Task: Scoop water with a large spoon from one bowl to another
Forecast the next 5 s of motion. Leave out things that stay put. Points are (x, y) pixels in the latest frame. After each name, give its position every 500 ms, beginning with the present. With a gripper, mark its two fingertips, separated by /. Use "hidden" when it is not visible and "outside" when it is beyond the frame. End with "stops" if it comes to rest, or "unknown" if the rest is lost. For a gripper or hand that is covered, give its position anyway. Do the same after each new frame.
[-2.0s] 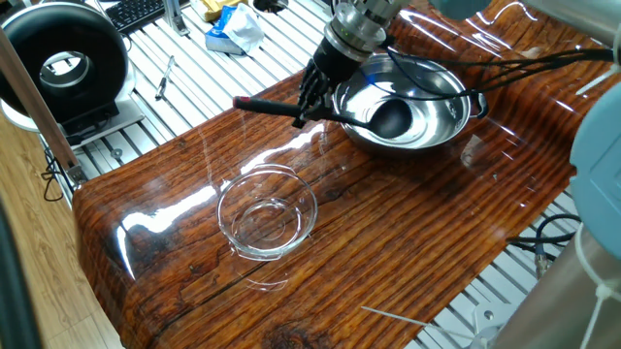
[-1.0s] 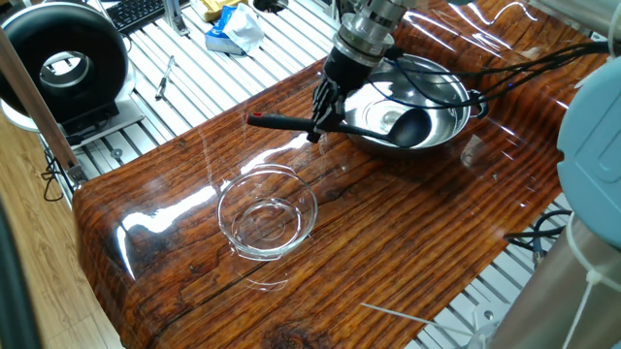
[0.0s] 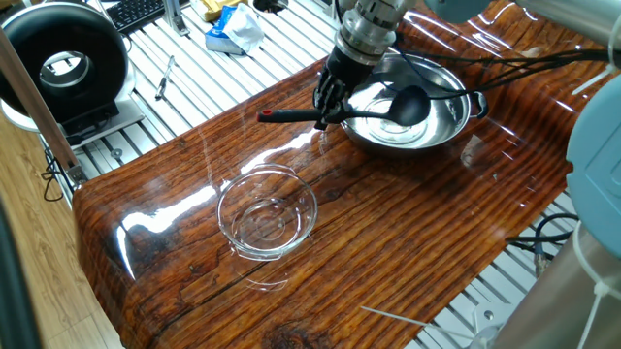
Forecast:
gripper: (316, 126)/(316, 126) (320, 122)/(319, 121) (325, 124)/(324, 123) (330, 129)/(327, 120) (331, 131)/(326, 119) (332, 133)/(326, 117) (334, 131)/(327, 114) (331, 133)/(325, 116) (322, 134)/(315, 117) (312, 133)/(306, 118) (305, 125)/(305, 124)

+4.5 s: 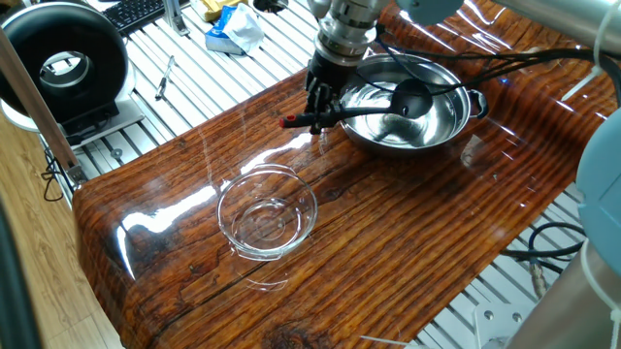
black ladle: (358, 108) (359, 110) (361, 114) (364, 119) (373, 125) (370, 123) (366, 121) (363, 117) (362, 109) (374, 96) (376, 94)
gripper: (313, 134)/(307, 118) (306, 126)/(305, 124) (301, 121)/(300, 121) (303, 122)/(303, 122) (312, 131)/(312, 131) (312, 136)/(312, 136) (308, 132)/(307, 132) (302, 128)/(302, 128) (300, 124)/(300, 123) (311, 114)/(311, 114) (313, 109)/(313, 109)

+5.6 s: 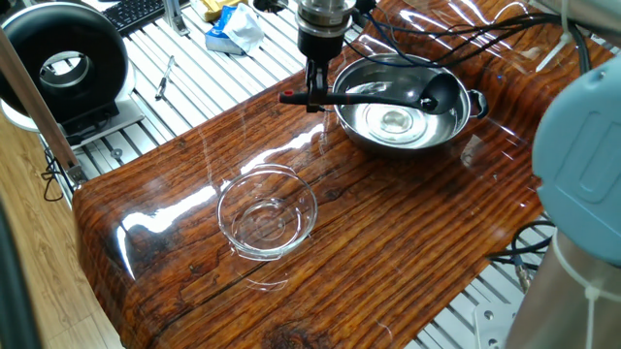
black ladle: (373, 96) (360, 99) (350, 108) (354, 111) (358, 113) (356, 116) (354, 119) (352, 119) (349, 114) (345, 110) (340, 107)
gripper: (309, 107)/(309, 107) (298, 107)/(298, 107) (289, 110)/(289, 110) (292, 111)/(292, 111) (298, 113)/(298, 113) (297, 115)/(297, 115) (295, 117)/(295, 116) (293, 117)/(293, 116) (293, 115)/(293, 115) (290, 110)/(290, 110) (284, 106)/(284, 106)

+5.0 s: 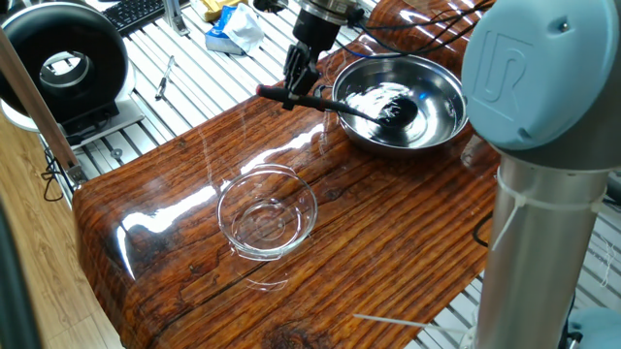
black ladle: (340, 107) (334, 100) (330, 92) (322, 80) (316, 72) (312, 67) (312, 65) (316, 67) (319, 70) (323, 73) (326, 75)
gripper: (284, 106)/(284, 106) (279, 99)/(279, 99) (275, 87)/(275, 86) (266, 69)/(266, 69) (260, 55)/(260, 55) (257, 45)/(258, 45) (262, 42)/(262, 42) (266, 42)/(266, 42) (273, 45)/(273, 45) (277, 46)/(277, 46) (278, 47)/(278, 47)

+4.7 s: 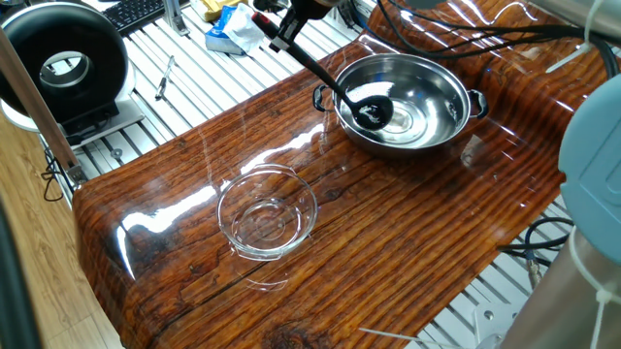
black ladle: (324, 74) (327, 77) (333, 81) (332, 82) (333, 82) (335, 82) (338, 77) (340, 70) (347, 67) stops
gripper: (276, 46)/(277, 45) (278, 49)/(279, 48) (284, 56)/(284, 55) (283, 57)/(283, 57) (284, 57)/(284, 57) (286, 57)/(287, 57) (293, 46)/(293, 46) (299, 30)/(299, 30) (305, 24)/(305, 23) stops

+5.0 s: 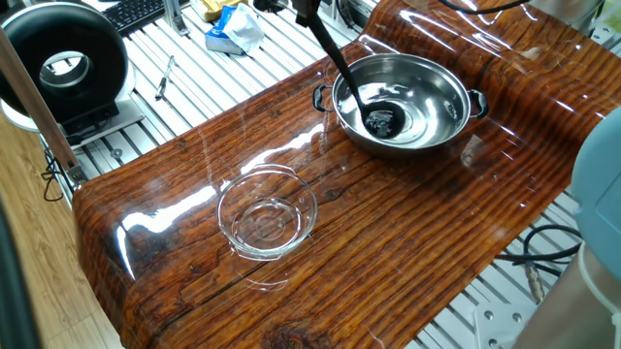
black ladle: (347, 70) (341, 74) (335, 78) (331, 82) (328, 85) (330, 85) (328, 87) (327, 89) (325, 91) (321, 97) (331, 95)
gripper: (304, 22)/(305, 21) (298, 24)/(298, 24) (290, 30)/(290, 29) (285, 34)/(286, 34) (285, 35)/(286, 35) (287, 36)/(287, 35) (293, 33)/(294, 32) (297, 30)/(297, 30) (286, 38)/(287, 38) (282, 43)/(283, 43) (290, 44)/(290, 44)

